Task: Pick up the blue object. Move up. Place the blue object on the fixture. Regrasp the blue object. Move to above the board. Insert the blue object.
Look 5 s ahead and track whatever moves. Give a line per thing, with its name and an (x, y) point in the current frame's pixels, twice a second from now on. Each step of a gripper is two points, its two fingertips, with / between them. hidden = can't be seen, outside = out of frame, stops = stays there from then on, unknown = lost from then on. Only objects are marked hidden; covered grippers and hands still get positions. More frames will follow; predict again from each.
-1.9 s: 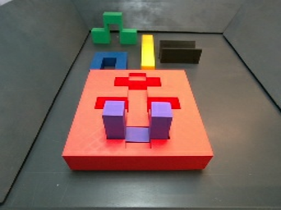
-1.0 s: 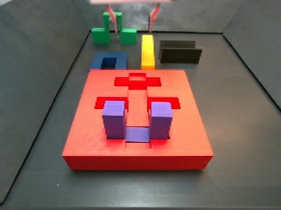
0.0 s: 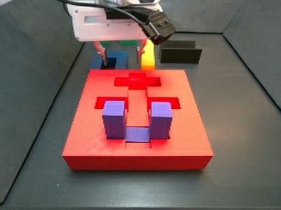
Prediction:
blue U-shaped block: (108, 64) (108, 65) (108, 65) (108, 65) (106, 65) (105, 66) (104, 64) (104, 60) (104, 49) (116, 42) (131, 33)
gripper: (137, 63)/(107, 64) (134, 66)/(104, 67) (133, 70)/(104, 71) (132, 74)/(103, 74) (124, 74)/(111, 75) (124, 75)/(110, 75) (125, 75)/(112, 75) (123, 72)/(110, 73) (123, 57)/(109, 57) (137, 50)/(123, 51) (153, 38)/(138, 39)

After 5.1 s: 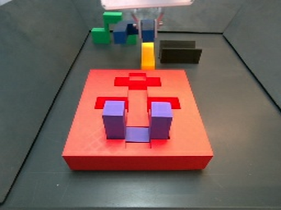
blue U-shaped block: (134, 32) (147, 30) (160, 28) (168, 27) (174, 26) (178, 30) (181, 36) (184, 43) (183, 44) stops
gripper: (155, 37)/(141, 37) (168, 36)/(153, 36) (181, 33)/(166, 34) (191, 22)/(176, 23) (195, 22)/(181, 22) (199, 28)/(185, 28) (201, 33)/(188, 34) (205, 41)/(192, 42) (205, 42)/(193, 42) (207, 42)/(183, 42) (214, 35)/(184, 36)

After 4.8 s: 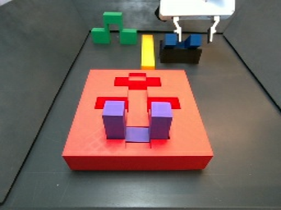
gripper: (210, 41)/(181, 42) (218, 26)/(188, 26) (222, 27)/(190, 26) (222, 22)/(191, 20) (223, 20)/(192, 18) (215, 27)/(187, 28) (211, 33)/(184, 36) (208, 40)/(181, 43) (208, 40)/(181, 42) (206, 43)/(180, 43) (199, 43)/(187, 43)

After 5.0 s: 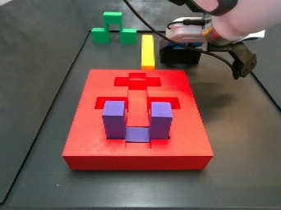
blue U-shaped block: (184, 43) (184, 43) (184, 39) (188, 15) hidden hidden hidden hidden (135, 0) (141, 1) (151, 20)
gripper: (199, 43)/(187, 43) (199, 44)/(188, 44) (199, 45)/(187, 45) (207, 15)/(193, 15) outside outside outside outside outside outside (187, 0)/(164, 1)

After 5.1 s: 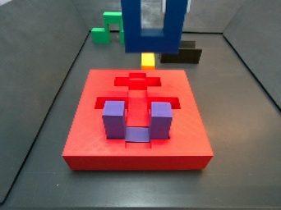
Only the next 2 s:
blue U-shaped block: (154, 25) (152, 47) (145, 53) (141, 57) (137, 61)
gripper: (186, 9)/(163, 9) (179, 39)/(160, 40) (170, 46)/(151, 47) (169, 50)/(150, 51) (163, 55)/(145, 56)

